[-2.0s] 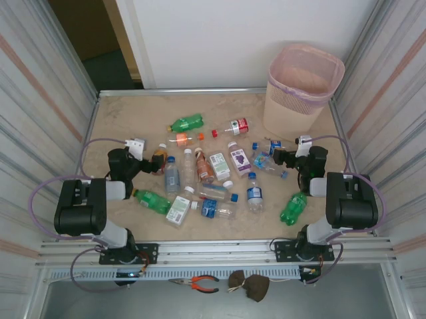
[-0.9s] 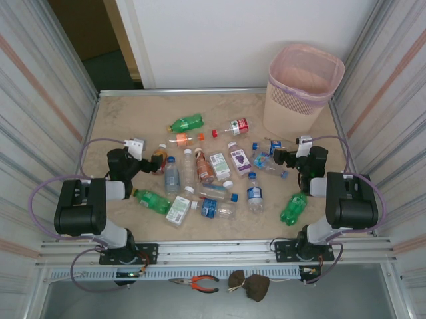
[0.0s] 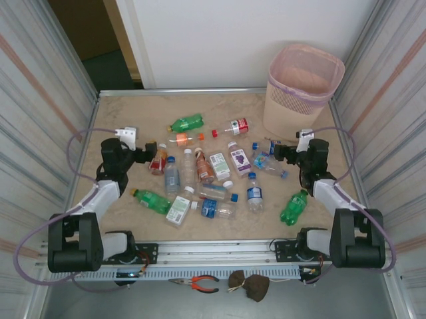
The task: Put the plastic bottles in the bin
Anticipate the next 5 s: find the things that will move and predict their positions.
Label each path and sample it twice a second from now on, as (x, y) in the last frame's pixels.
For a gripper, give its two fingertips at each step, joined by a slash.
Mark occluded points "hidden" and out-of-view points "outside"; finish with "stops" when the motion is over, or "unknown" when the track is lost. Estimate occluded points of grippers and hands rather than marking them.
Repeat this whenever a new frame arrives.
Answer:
green bottle with yellow cap: (294, 207) (294, 207) (294, 207) (294, 207) (294, 208) (294, 207) (299, 189) (313, 138) (310, 93) (307, 49) (295, 67)
robot's left gripper: (131, 139)/(153, 142) (135, 134)/(155, 134) (136, 144)/(155, 144) (137, 145)/(156, 146) (139, 146)/(156, 146) (142, 146)/(158, 146) (139, 145)/(155, 145) stops
robot's right gripper: (278, 145)/(300, 144) (288, 155)/(310, 165) (292, 177)/(312, 193) (287, 193)/(306, 210) (287, 197)/(302, 212) (289, 198)/(300, 210) (294, 181)/(305, 193) (306, 131)/(320, 140) (310, 70)/(324, 78) (300, 46)/(312, 54) (289, 65)/(299, 72)

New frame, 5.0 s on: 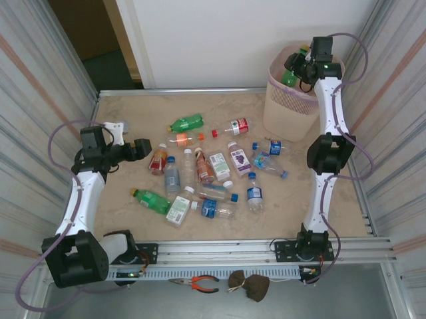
green bottle with yellow cap: (152, 201) (152, 201) (152, 201) (152, 201) (152, 201) (152, 201) (152, 201) (152, 201) (152, 201) (152, 201) (148, 193)
robot's left gripper: (136, 144)/(151, 144) (136, 145)/(151, 144) (137, 145)/(152, 144) (137, 145)/(152, 144) (136, 146)/(151, 145) (127, 161)/(143, 153) (131, 185)/(145, 174) (130, 199)/(140, 185) (136, 196)/(141, 186) (136, 196)/(140, 188) (134, 190)/(137, 184)
robot's right gripper: (289, 64)/(299, 72) (280, 86)/(289, 92) (277, 103)/(285, 109) (270, 106)/(282, 114) (277, 89)/(290, 98) (287, 70)/(303, 79) (276, 69)/(295, 76) (276, 73)/(294, 79) (276, 75)/(295, 80) (276, 79)/(296, 84) (275, 79)/(293, 84)

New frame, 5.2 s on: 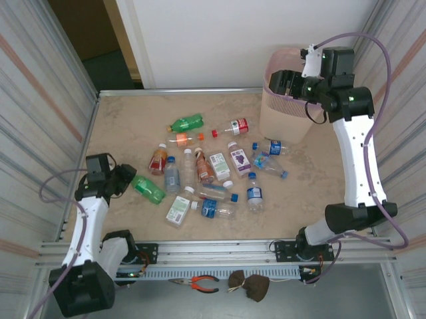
green bottle with yellow cap: (146, 188) (157, 162) (185, 145) (201, 142) (206, 141) (207, 138) (212, 127) (253, 82) (291, 58) hidden hidden
robot's left gripper: (130, 177)/(134, 172) (140, 138)/(143, 136) (186, 119)/(188, 124) (204, 117)/(205, 126) (206, 119)/(206, 129) (206, 119)/(206, 129) (187, 111)/(193, 133) (189, 117)/(198, 132) (189, 120)/(198, 133) (190, 122)/(200, 135) (191, 126)/(201, 137)
robot's right gripper: (272, 81)/(290, 84) (250, 96)/(263, 90) (219, 131)/(222, 111) (206, 156)/(202, 131) (204, 155)/(201, 137) (204, 153)/(201, 138) (209, 138)/(210, 125) (246, 80)/(256, 75) (293, 50)/(305, 54) (293, 78)/(304, 83) (284, 102)/(296, 105)

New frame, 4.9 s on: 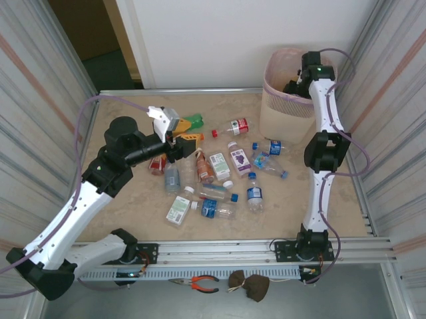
clear square bottle with white cap: (180, 207) (180, 207) (180, 207) (180, 207) (180, 207) (180, 207) (180, 207) (180, 207) (180, 207) (180, 205) (182, 199)
robot's left gripper: (191, 125)/(200, 137) (191, 126)/(200, 138) (189, 128)/(198, 139) (190, 130)/(198, 140) (188, 138)/(197, 147) (188, 161)/(198, 167) (183, 191)/(197, 197) (168, 212)/(186, 218) (167, 214)/(186, 220) (169, 216)/(183, 221) (169, 212)/(184, 217)
robot's right gripper: (286, 98)/(298, 102) (281, 113)/(292, 116) (278, 112)/(293, 116) (282, 99)/(298, 103) (289, 80)/(306, 85) (286, 73)/(305, 77) (285, 76)/(305, 79) (283, 78)/(303, 82) (282, 79)/(302, 82) stops

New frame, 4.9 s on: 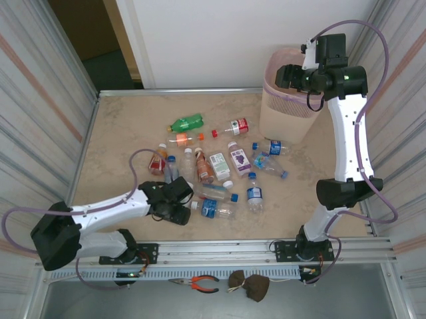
clear square bottle with white cap: (180, 203) (191, 182) (212, 158) (232, 144) (234, 140) (232, 139) (231, 139) (238, 107) hidden hidden hidden
robot's left gripper: (169, 213)/(184, 218) (177, 192)/(192, 199) (208, 164)/(219, 176) (234, 146)/(238, 166) (238, 141)/(240, 163) (237, 139)/(239, 162) (236, 140)/(238, 162) (221, 138)/(228, 162) (216, 140)/(225, 162) (213, 144)/(223, 164) (212, 145)/(223, 164)
robot's right gripper: (280, 79)/(299, 82) (274, 81)/(291, 85) (257, 91)/(269, 84) (241, 140)/(241, 110) (234, 156)/(230, 125) (231, 155)/(228, 132) (230, 154)/(228, 133) (235, 120)/(239, 103) (274, 59)/(288, 60) (298, 73)/(313, 77) (298, 97)/(313, 99)

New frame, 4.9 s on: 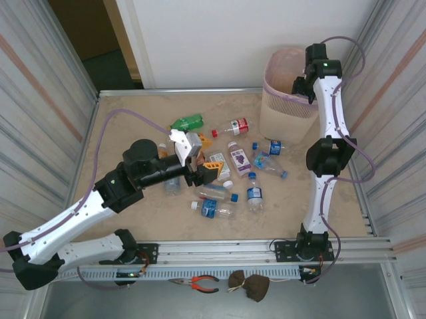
robot's left gripper: (212, 145)/(223, 164) (212, 145)/(223, 164) (212, 144)/(223, 164) (210, 145)/(222, 163) (190, 134)/(205, 143) (170, 142)/(185, 144) (154, 149)/(169, 151) (150, 159)/(165, 163) (150, 161)/(165, 164) (151, 165)/(165, 168) (150, 167)/(164, 170)
robot's right gripper: (298, 95)/(314, 97) (296, 105)/(311, 107) (291, 112)/(308, 114) (291, 108)/(309, 110) (292, 87)/(313, 89) (297, 71)/(321, 73) (296, 78)/(321, 80) (297, 82)/(321, 84) (297, 82)/(322, 84) (296, 84)/(321, 86) (295, 84)/(319, 86)

